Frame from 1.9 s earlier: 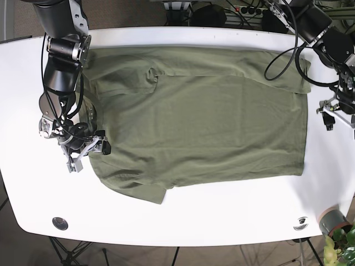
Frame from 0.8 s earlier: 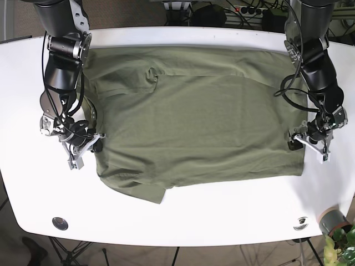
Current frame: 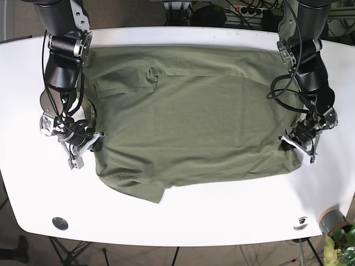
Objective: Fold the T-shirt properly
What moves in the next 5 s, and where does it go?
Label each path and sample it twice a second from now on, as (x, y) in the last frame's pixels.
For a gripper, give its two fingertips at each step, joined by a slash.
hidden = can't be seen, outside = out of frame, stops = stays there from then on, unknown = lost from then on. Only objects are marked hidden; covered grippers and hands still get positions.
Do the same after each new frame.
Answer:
olive green T-shirt: (191, 118) (190, 117) (189, 181) (191, 216) (192, 236) (188, 196) (184, 156) (182, 127) (184, 116) (183, 104) (181, 97)
robot's left gripper: (286, 148)/(286, 148) (301, 164)/(300, 164) (312, 221)/(311, 221) outside (335, 250)/(334, 250) (320, 172)/(319, 172) (317, 127)/(316, 126) (314, 108)/(313, 108) (312, 91)/(311, 91) (321, 83)/(307, 78) (336, 82)/(322, 78)
robot's right gripper: (98, 148)/(97, 148) (92, 161)/(91, 161) (74, 215)/(73, 215) outside (44, 250)/(43, 251) (61, 158)/(59, 159) (67, 116)/(65, 116) (71, 92)/(70, 92) (78, 70)/(77, 70) (83, 54)/(65, 59) (89, 45)/(71, 53)

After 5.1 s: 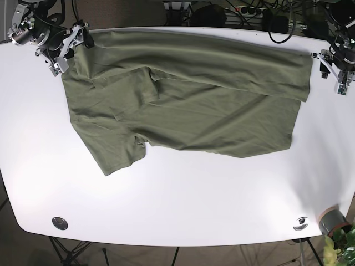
olive green T-shirt: (181, 96) (181, 95) (181, 95) (181, 95) (181, 95) (184, 105) (184, 110) stops
robot's left gripper: (335, 83)/(322, 79) (317, 88)/(304, 83) (308, 82)/(295, 77) (307, 77)/(295, 73) (312, 77)/(299, 73) (313, 78)/(301, 74) (314, 78)/(302, 74) (314, 80)/(302, 76) (321, 87)/(309, 83) (318, 83)/(305, 81) (321, 82)/(309, 80)
robot's right gripper: (93, 46)/(76, 54) (99, 49)/(83, 59) (81, 60)/(72, 63) (67, 82)/(59, 85) (74, 81)/(67, 83) (83, 110)/(76, 111) (72, 124)/(64, 126) (77, 100)/(52, 107) (77, 70)/(62, 73) (88, 58)/(75, 60) (73, 57)/(70, 57)

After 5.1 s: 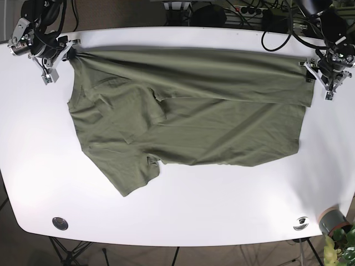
robot's left gripper: (321, 82)/(309, 80) (326, 83)/(313, 81) (335, 101)/(321, 98) (323, 119)/(307, 114) (320, 136)/(301, 131) (316, 136)/(297, 130) (323, 139)/(304, 136) (333, 146)/(316, 151) (320, 154)/(299, 159) (301, 156)/(280, 161) (288, 159)/(287, 159)
robot's right gripper: (72, 57)/(69, 57) (72, 55)/(58, 59) (64, 73)/(50, 77) (72, 112)/(45, 118) (83, 144)/(59, 149) (98, 152)/(76, 155) (108, 148)/(86, 151) (102, 148)/(98, 148) stops

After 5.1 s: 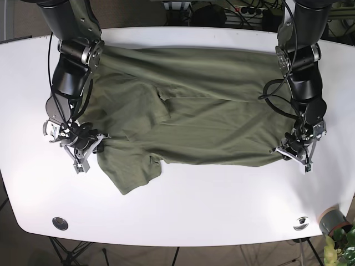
olive green T-shirt: (186, 110) (186, 105) (186, 101) (186, 96) (187, 90) (187, 87) (187, 87) (187, 87) (188, 87) stops
robot's left gripper: (288, 159)/(287, 159) (293, 170)/(292, 170) (302, 154)/(300, 154) (297, 127)/(296, 127) (304, 113)/(301, 113) (325, 124)/(307, 120) (304, 126)/(286, 120) (310, 114)/(294, 107) (308, 113)/(292, 107) (308, 110)/(292, 105) (309, 109)/(293, 104)
robot's right gripper: (101, 149)/(99, 149) (84, 163)/(82, 163) (70, 146)/(68, 146) (78, 117)/(75, 117) (85, 97)/(79, 98) (82, 102)/(61, 107) (90, 125)/(70, 130) (103, 126)/(85, 129) (123, 125)/(104, 130) (118, 127)/(117, 127) (97, 119)/(96, 119)

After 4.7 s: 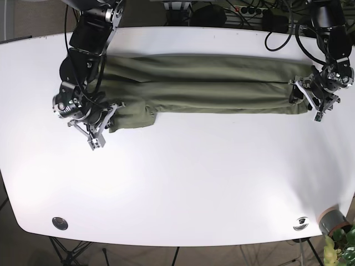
olive green T-shirt: (189, 86) (191, 85) (191, 85) (192, 84) (192, 84) (192, 84) (190, 104) (188, 117) stops
robot's left gripper: (309, 110)/(293, 104) (309, 109)/(293, 104) (309, 109)/(293, 104) (318, 127)/(301, 122) (304, 125)/(286, 119) (294, 94)/(277, 88) (297, 114)/(281, 110) (300, 136)/(284, 132) (319, 124)/(301, 128) (308, 123)/(291, 128) (296, 125)/(289, 127)
robot's right gripper: (111, 125)/(110, 125) (94, 111)/(92, 111) (86, 88)/(84, 88) (86, 81)/(65, 83) (116, 97)/(95, 104) (122, 79)/(103, 86) (123, 105)/(105, 111) (117, 114)/(99, 119) stops

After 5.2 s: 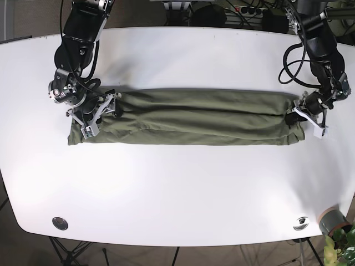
olive green T-shirt: (187, 117) (187, 118) (164, 117) (159, 117) (159, 116) (159, 116) (159, 117) (159, 117) (160, 118) (159, 118) (165, 121)
robot's left gripper: (291, 124)/(289, 125) (281, 132)/(279, 131) (219, 134)/(217, 132) (198, 133)/(195, 131) (175, 133)/(163, 121) (222, 153)/(207, 146) (233, 131)/(229, 129) (229, 127)/(225, 125) (231, 126)/(227, 125) (231, 125)/(227, 123) (217, 124)/(213, 123)
robot's right gripper: (119, 112)/(101, 117) (121, 112)/(103, 117) (122, 111)/(103, 116) (121, 111)/(103, 116) (121, 111)/(103, 116) (107, 122)/(89, 124) (76, 120)/(60, 116) (92, 113)/(79, 108) (111, 118)/(97, 114) (96, 119)/(94, 119) (115, 130)/(112, 131)

